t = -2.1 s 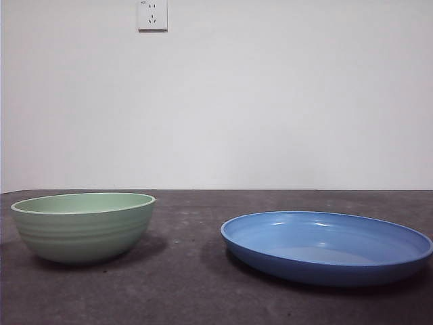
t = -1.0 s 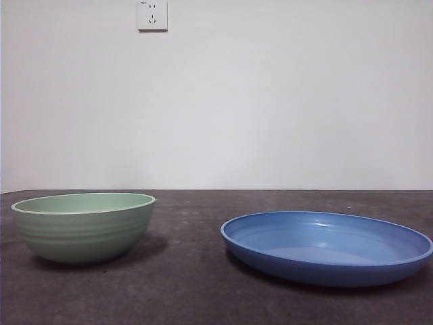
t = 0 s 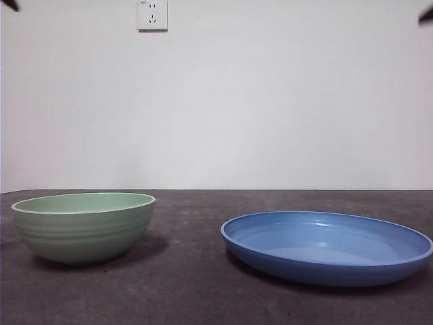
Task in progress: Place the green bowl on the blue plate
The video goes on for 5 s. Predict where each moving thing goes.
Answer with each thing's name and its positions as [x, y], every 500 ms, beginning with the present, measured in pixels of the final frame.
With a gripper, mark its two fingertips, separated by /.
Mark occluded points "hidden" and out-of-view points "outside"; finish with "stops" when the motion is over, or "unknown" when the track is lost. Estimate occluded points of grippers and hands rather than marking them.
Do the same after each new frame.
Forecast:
green bowl: [83, 227] [83, 227] [83, 227] [87, 220] [154, 187] [288, 182] [321, 220] [323, 225] stops
left gripper: [0, 53]/[19, 11] [2, 97]/[55, 59] [11, 178]/[69, 150] [25, 217]/[59, 209] [96, 181]/[105, 180] [226, 179]/[235, 176] [251, 205]/[275, 200] [244, 197]/[301, 183] [197, 68]/[265, 35] outside outside
right gripper: [418, 22]/[432, 71] [372, 53]/[429, 98] [381, 74]/[432, 114] [382, 75]/[432, 115] stops

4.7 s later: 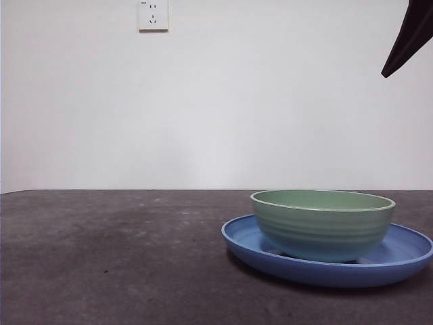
green bowl: [323, 225] [323, 225] [323, 225] [323, 225] [323, 225] [293, 188] [197, 202] [195, 216] [194, 224] stops
blue plate: [327, 248] [327, 248] [327, 248] [327, 248] [327, 248] [299, 209] [199, 227] [196, 240] [195, 248] stops
right gripper: [384, 77]/[432, 116] [384, 77]/[432, 116] [390, 138]/[432, 171] [390, 207]/[425, 228] [388, 243]/[396, 246] [360, 201]/[368, 204] [272, 214]/[280, 216] [266, 217]/[287, 229] [284, 162]/[328, 187] [314, 81]/[378, 119] outside

